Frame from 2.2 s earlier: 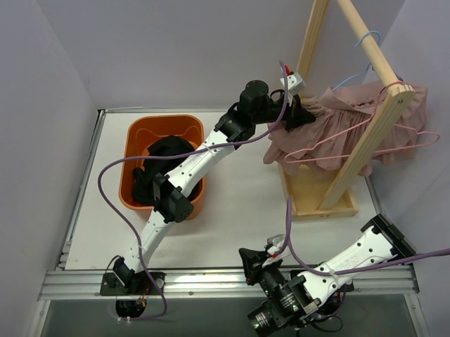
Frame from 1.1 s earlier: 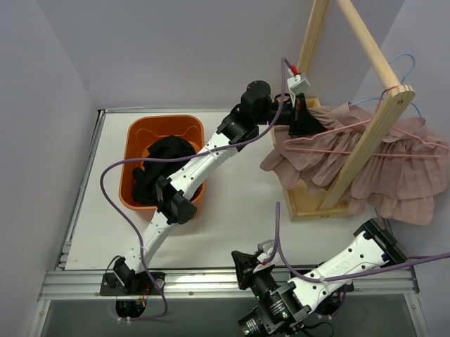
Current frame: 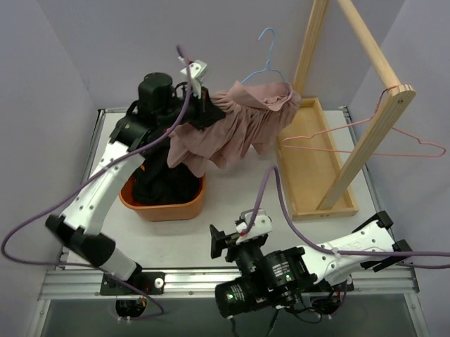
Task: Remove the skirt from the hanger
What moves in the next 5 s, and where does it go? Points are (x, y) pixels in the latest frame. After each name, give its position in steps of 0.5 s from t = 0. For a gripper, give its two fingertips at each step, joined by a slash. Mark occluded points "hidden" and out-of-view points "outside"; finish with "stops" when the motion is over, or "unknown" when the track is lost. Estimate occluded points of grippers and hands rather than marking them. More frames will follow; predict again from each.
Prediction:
pink ruffled skirt: (231, 125) (195, 162) (195, 173) (203, 184) (210, 189) (214, 184) (227, 175) (237, 169) (233, 162) (226, 157) (219, 151)
blue wire hanger: (258, 84) (221, 109) (221, 125) (229, 138) (235, 144) (239, 140) (255, 133) (270, 127) (276, 126) stops
pink wire hanger: (368, 137) (368, 137) (368, 137) (368, 137) (368, 137) (369, 137) (374, 135) (377, 134) (368, 136) stops
robot's left gripper: (224, 113)/(224, 113) (183, 140)/(183, 140) (174, 168)/(174, 168) (183, 175)/(183, 175) (186, 173)/(186, 173) (178, 160)/(192, 180) (168, 166)/(186, 186) (180, 175)/(180, 175) (160, 153)/(161, 153) (160, 141)/(160, 141) (147, 122)/(147, 123)
robot's right gripper: (213, 225)/(237, 218) (204, 151)/(230, 148) (241, 87)/(266, 88) (220, 103)/(247, 98) (231, 114)/(233, 114) (234, 111)/(236, 110) (251, 101)/(254, 101) (271, 94)/(274, 94) (276, 99)/(279, 100) (271, 101)/(274, 101) (270, 103)/(272, 103)

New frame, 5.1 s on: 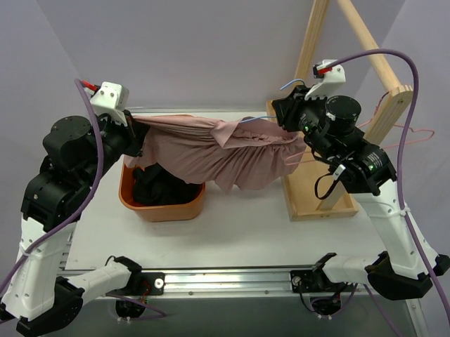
pink ruffled skirt: (218, 150) (233, 160) (250, 170) (250, 175) (252, 177) stops
blue wire hanger: (276, 125) (282, 126) (289, 129) (283, 135) stops
robot's left gripper: (146, 123)/(146, 123) (140, 122)/(140, 122) (160, 130)/(179, 152) (215, 120)/(224, 143) (240, 139)/(251, 163) (241, 141)/(251, 160) (247, 146)/(252, 155) (248, 148)/(252, 155) (246, 151)/(250, 159) (242, 144)/(247, 153) (243, 143)/(248, 153)
robot's right gripper: (276, 100)/(278, 100) (279, 100)/(281, 99) (285, 100)/(288, 100) (275, 107)/(277, 107) (271, 108)/(273, 107) stops

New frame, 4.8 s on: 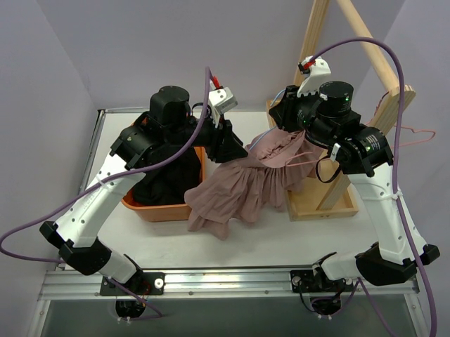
pink ruffled skirt: (252, 180) (250, 178) (252, 179) (251, 179) (251, 179) (251, 179) (251, 179) (249, 178) (245, 176) (240, 179) (237, 189)
blue wire hanger: (283, 137) (283, 137) (283, 137) (283, 137) (283, 137) (283, 137) (283, 137) (282, 137) (279, 136) (274, 136) (265, 140)
robot's left gripper: (243, 143)/(248, 153) (245, 144)/(251, 153) (247, 144)/(252, 152) (247, 144)/(251, 152) (246, 143)/(251, 151) (247, 144)/(250, 151) (248, 146)/(252, 153) (249, 149)/(249, 149) (219, 135)/(219, 135) (209, 143)/(209, 143) (219, 144)/(219, 144)
robot's right gripper: (271, 108)/(273, 108) (271, 108)/(273, 108) (271, 108)/(273, 108) (271, 108)/(273, 108) (271, 108)/(273, 108) (271, 108)/(273, 108) (271, 108)/(273, 108) (271, 108)/(273, 108) (277, 111)/(279, 110) (273, 102)/(275, 102) (262, 103)/(264, 103)

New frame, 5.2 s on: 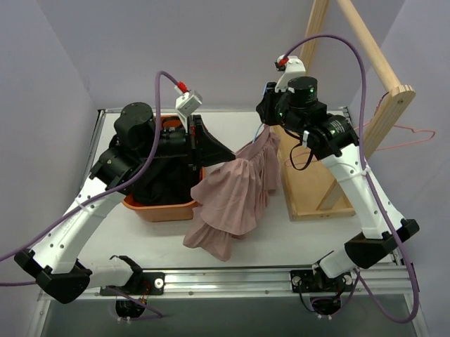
pink ruffled skirt: (236, 194) (247, 181) (268, 198) (272, 181) (266, 198) (262, 199) (267, 190) (262, 192) (244, 186) (197, 137) (134, 96)
blue wire hanger: (262, 143) (266, 138) (277, 149) (283, 144) (280, 150) (274, 153) (278, 149) (282, 144) (299, 146) (305, 161) (312, 165)
robot's left gripper: (235, 155)/(235, 155) (231, 163)/(231, 163) (259, 176)/(259, 176) (246, 202)/(246, 202) (261, 183)/(261, 183) (228, 153)/(229, 155) (239, 192)/(239, 192) (234, 187)/(234, 187) (216, 143)/(216, 143) (176, 54)/(176, 54) (107, 23)/(107, 23)
robot's right gripper: (258, 106)/(259, 106) (266, 96)/(267, 96) (261, 110)/(261, 110) (277, 88)/(277, 88) (276, 109)/(276, 109) (280, 100)/(280, 100) (283, 93)/(283, 93) (289, 90)/(289, 90) (287, 79)/(287, 79) (284, 81)/(284, 81) (290, 84)/(290, 84)

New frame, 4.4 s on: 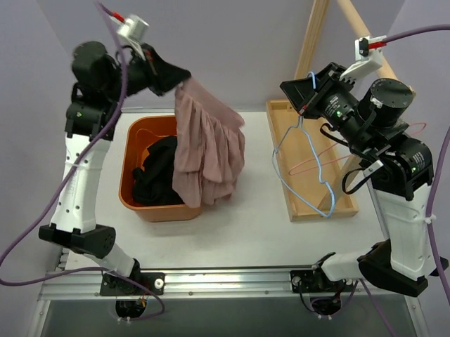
pink ruffled skirt: (207, 145) (131, 90) (154, 135) (168, 125) (161, 137) (174, 163) (169, 174) (166, 172) stops
blue wire hanger: (304, 160) (313, 165) (305, 162) (309, 163) (310, 165) (316, 174) (316, 175) (304, 167) (283, 170) (267, 175) (265, 172)
robot's left gripper: (190, 72)/(190, 72) (104, 19)/(104, 19) (126, 38)/(126, 38) (131, 42)/(131, 42) (127, 63)/(127, 63) (175, 115)/(175, 115) (173, 170)/(173, 170) (155, 160)/(177, 159) (178, 99)/(198, 105) (232, 147)/(252, 162) (214, 164)/(234, 178)
robot's right gripper: (282, 80)/(282, 80) (292, 84)/(292, 84) (283, 92)/(283, 92) (290, 88)/(290, 88) (289, 91)/(289, 91) (295, 99)/(295, 99) (295, 100)/(295, 100) (289, 107)/(289, 107) (264, 117)/(264, 117) (269, 123)/(269, 123) (271, 123)/(271, 123)

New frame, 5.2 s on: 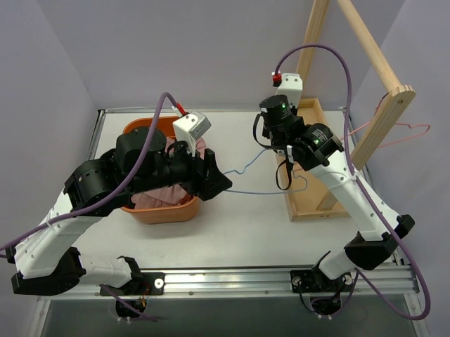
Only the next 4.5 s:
blue wire hanger: (266, 171) (257, 166) (249, 162) (252, 144) (304, 128) (354, 107) (368, 94) (352, 98) (348, 102) (353, 92)
robot's left gripper: (215, 170)/(232, 183) (222, 174)/(231, 180) (219, 175)/(219, 175) (217, 155)/(218, 155) (276, 137)/(276, 137) (312, 115)/(312, 115) (307, 101)/(307, 101) (292, 110)/(292, 110) (286, 111)/(286, 112) (271, 124)/(276, 128)
robot's right gripper: (272, 120)/(272, 120) (268, 119)/(268, 119) (254, 116)/(277, 117) (265, 111)/(286, 111) (303, 117)/(303, 117) (293, 118)/(293, 118) (303, 120)/(303, 120) (313, 117)/(313, 117) (317, 115)/(317, 115) (277, 120)/(277, 120)

